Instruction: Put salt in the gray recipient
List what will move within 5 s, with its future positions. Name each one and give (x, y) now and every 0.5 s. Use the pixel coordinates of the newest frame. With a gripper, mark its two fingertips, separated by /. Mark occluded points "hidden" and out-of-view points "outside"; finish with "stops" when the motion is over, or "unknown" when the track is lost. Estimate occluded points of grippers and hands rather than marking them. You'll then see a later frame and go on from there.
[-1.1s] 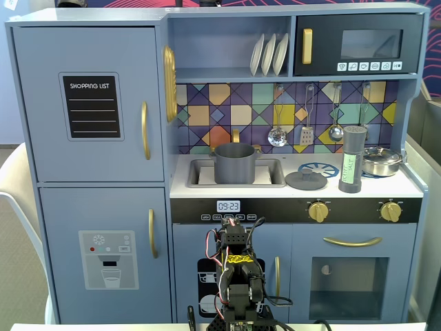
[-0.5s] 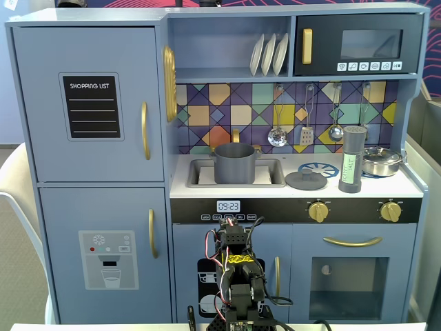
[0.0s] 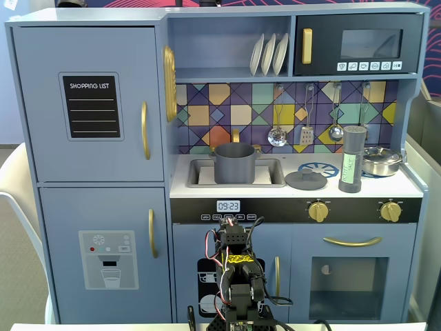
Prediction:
gray salt shaker with green label: (352, 159) (352, 159) (352, 159) (352, 159) (352, 159) (338, 146) (291, 126) (225, 120) (223, 121) (222, 119) (228, 127)
black robot gripper: (232, 240)/(236, 240) (264, 226)/(268, 226) (325, 192)/(329, 193) (347, 163)/(358, 165) (347, 157)/(368, 159) (332, 143)/(353, 147) (286, 118)/(298, 132) (228, 108)/(220, 127) (226, 108)/(216, 126) (227, 106)/(214, 123) (233, 116)/(220, 132)

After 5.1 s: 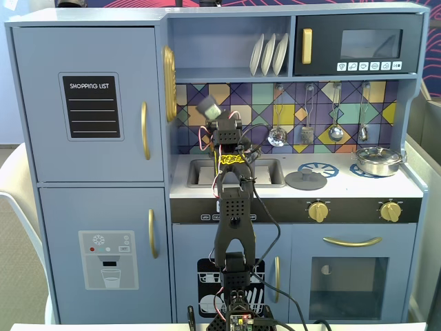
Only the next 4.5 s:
gray salt shaker with green label: (229, 129) (263, 113) (337, 129) (351, 151) (350, 150) (349, 155) stops
black robot gripper: (234, 118)/(221, 134) (262, 101)/(264, 119) (330, 124)/(350, 131) (343, 149)/(366, 150) (343, 148)/(366, 149) (342, 153)/(364, 154) (342, 160)/(365, 162) (313, 183)/(331, 185) (263, 216)/(272, 217) (233, 237)/(237, 237)

